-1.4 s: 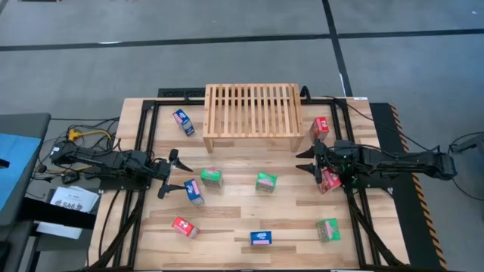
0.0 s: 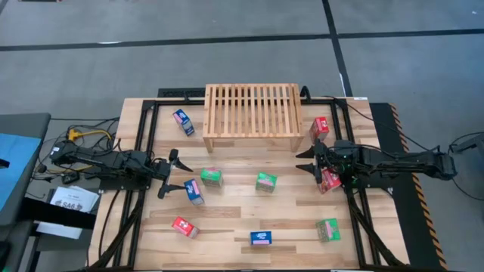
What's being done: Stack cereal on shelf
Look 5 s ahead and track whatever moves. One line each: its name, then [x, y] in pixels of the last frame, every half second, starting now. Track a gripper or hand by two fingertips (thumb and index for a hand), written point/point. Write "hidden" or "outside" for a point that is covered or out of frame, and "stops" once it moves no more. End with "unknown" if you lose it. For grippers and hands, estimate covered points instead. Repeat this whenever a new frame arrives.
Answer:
robot's right gripper: [295, 166]/[296, 157] [295, 166]/[296, 156] [295, 165]/[296, 156] [295, 165]/[296, 155] [295, 165]/[296, 155] [295, 165]/[296, 155] [295, 165]/[296, 155] [295, 159]/[296, 150] [307, 149]/[309, 141] [317, 147]/[322, 141] [323, 150]/[331, 148]

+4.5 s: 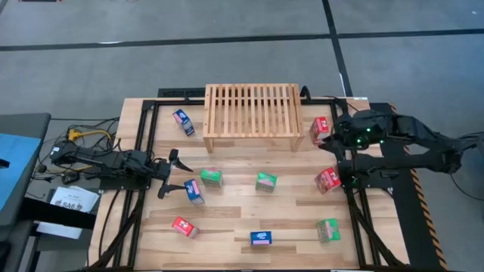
robot's right gripper: [317, 147]/[322, 141] [323, 150]/[331, 148] [324, 152]/[332, 150] [327, 154]/[336, 154] [327, 156]/[337, 153] [327, 162]/[339, 159] [328, 167]/[340, 164] [328, 173]/[339, 168] [327, 173]/[344, 166] [325, 176]/[342, 167] [322, 179]/[339, 170]

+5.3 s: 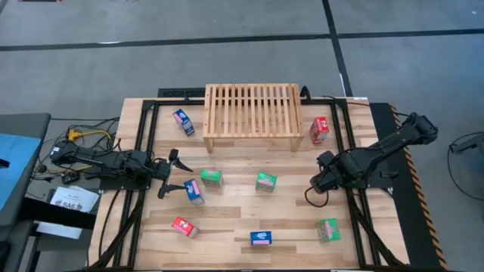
red cereal box: [327, 180] [327, 180] [324, 176] [315, 153] [306, 129] [296, 106] [292, 93] [290, 91] stops
hand on the right: outside outside outside outside outside outside [330, 270]/[336, 261] [328, 270]/[334, 260] [327, 269]/[334, 257] [324, 268]/[331, 253] [324, 267]/[331, 251]
robot's right gripper: [321, 180]/[338, 171] [325, 180]/[334, 175] [324, 179]/[331, 175] [321, 165]/[328, 161] [315, 133]/[321, 128] [300, 107]/[303, 99] [295, 93]/[294, 84] [292, 94]/[291, 85] stops

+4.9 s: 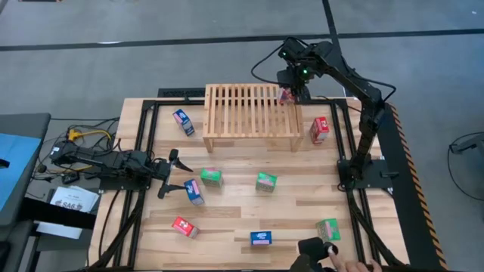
hand on the right: [324, 267]/[330, 252] [324, 267]/[331, 251] [326, 268]/[334, 251] [336, 270]/[346, 258] outside outside outside outside outside outside outside
robot's right gripper: [291, 94]/[289, 82] [291, 95]/[289, 81] [292, 93]/[290, 76] [290, 88]/[290, 70] [285, 106]/[291, 89] [280, 130]/[287, 113] [268, 160]/[273, 142] [274, 173]/[279, 155] [268, 181]/[273, 164] [265, 187]/[270, 170] [264, 189]/[269, 175]

